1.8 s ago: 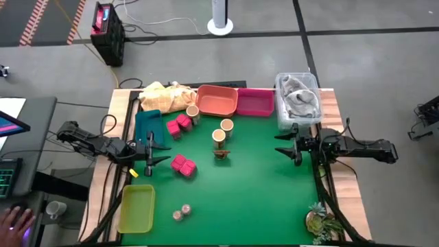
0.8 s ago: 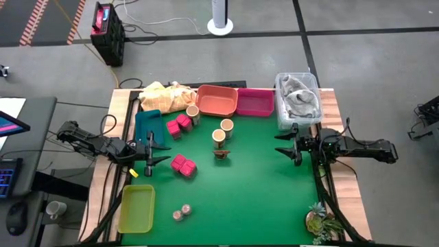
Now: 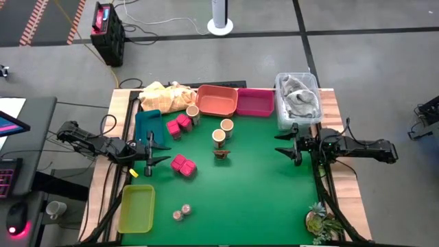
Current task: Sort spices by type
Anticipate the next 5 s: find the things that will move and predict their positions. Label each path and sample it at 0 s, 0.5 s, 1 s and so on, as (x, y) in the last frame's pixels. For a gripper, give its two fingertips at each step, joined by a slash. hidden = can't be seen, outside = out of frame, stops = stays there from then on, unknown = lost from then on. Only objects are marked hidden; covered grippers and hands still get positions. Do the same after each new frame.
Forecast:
robot's left gripper: (172, 150)/(172, 156) (172, 150)/(172, 156) (172, 150)/(171, 156) (171, 145)/(170, 150) (169, 137)/(169, 142) (172, 134)/(173, 139) (178, 132)/(181, 138) (183, 140)/(186, 149) (186, 185)/(186, 195) (191, 198)/(194, 208) (189, 200)/(195, 213)
robot's right gripper: (275, 148)/(274, 137) (275, 148)/(274, 137) (275, 148)/(274, 137) (277, 144)/(275, 134) (278, 132)/(279, 123) (270, 140)/(271, 131) (259, 144)/(263, 133) (243, 152)/(247, 138) (244, 145)/(250, 132) stops

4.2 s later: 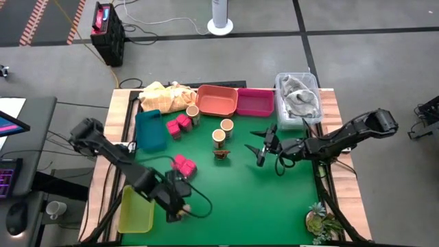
small round spice shaker: (186, 210) hidden hidden hidden hidden hidden hidden hidden hidden hidden (152, 124)
robot's left gripper: (186, 194)/(187, 204) (191, 198)/(195, 209) (188, 200)/(193, 213) (183, 200)/(187, 213) (183, 202)/(186, 211) (186, 198)/(189, 206) (181, 173)/(185, 181) (157, 139)/(163, 145) (148, 125)/(154, 129) (151, 120)/(157, 124) (150, 121)/(156, 127)
robot's right gripper: (244, 145)/(250, 132) (245, 144)/(250, 132) (245, 145)/(251, 132) (246, 146)/(251, 134) (246, 147)/(251, 135) (246, 147)/(251, 135) (246, 147)/(251, 135) (246, 149)/(251, 137) (246, 150)/(251, 138) (246, 152)/(251, 139) (247, 158)/(251, 145)

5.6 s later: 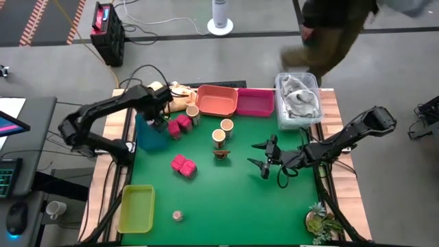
robot's left gripper: (149, 117)/(156, 125) (166, 162)/(170, 172) (170, 206)/(173, 218) (178, 207)/(179, 220) (177, 208)/(177, 221) (179, 211)/(179, 220) (173, 199)/(173, 208) (159, 159)/(162, 167) (147, 138)/(152, 145) (148, 132)/(154, 138) (149, 134)/(156, 139)
robot's right gripper: (247, 159)/(251, 146) (248, 154)/(253, 142) (246, 148)/(252, 136) (246, 150)/(252, 137) stops

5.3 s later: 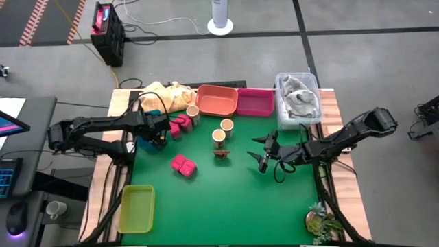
square spice jar with pink lid: (188, 169) (188, 169) (188, 169) (187, 169) (187, 169) (186, 180) hidden hidden hidden hidden hidden
robot's left gripper: (149, 133)/(157, 140) (165, 128)/(172, 136) (179, 151)/(183, 162) (191, 160)/(194, 170) (191, 155)/(196, 166) (195, 175)/(197, 187) (186, 175)/(191, 187) (184, 173)/(191, 187) (184, 178)/(189, 191) (185, 187)/(188, 196) (171, 192)/(173, 203)

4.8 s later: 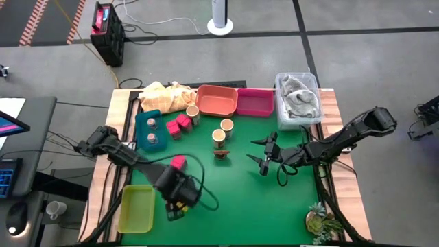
robot's left gripper: (171, 195)/(173, 205) (182, 175)/(183, 186) (194, 143)/(196, 153) (201, 114)/(204, 123) (205, 93)/(210, 101) (204, 93)/(210, 99) (203, 95)/(210, 100) (204, 87)/(211, 95) (196, 105)/(202, 115) (177, 137)/(182, 147) (174, 154)/(182, 164)

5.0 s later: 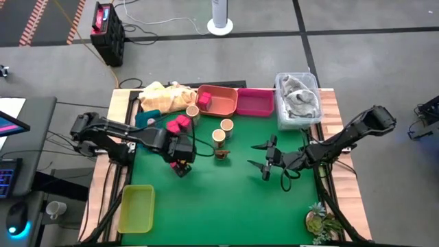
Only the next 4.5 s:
square spice jar with pink lid: (178, 164) (179, 164) (179, 163) (188, 144) (202, 111) (212, 101) (217, 99) (216, 101) stops
robot's left gripper: (174, 154)/(182, 164) (172, 156)/(183, 167) (174, 157)/(183, 167) (186, 156)/(192, 163) (201, 112)/(208, 118) (209, 92)/(217, 96) (212, 97)/(219, 103) (208, 99)/(216, 105) (202, 102)/(206, 112) (182, 117)/(183, 129)

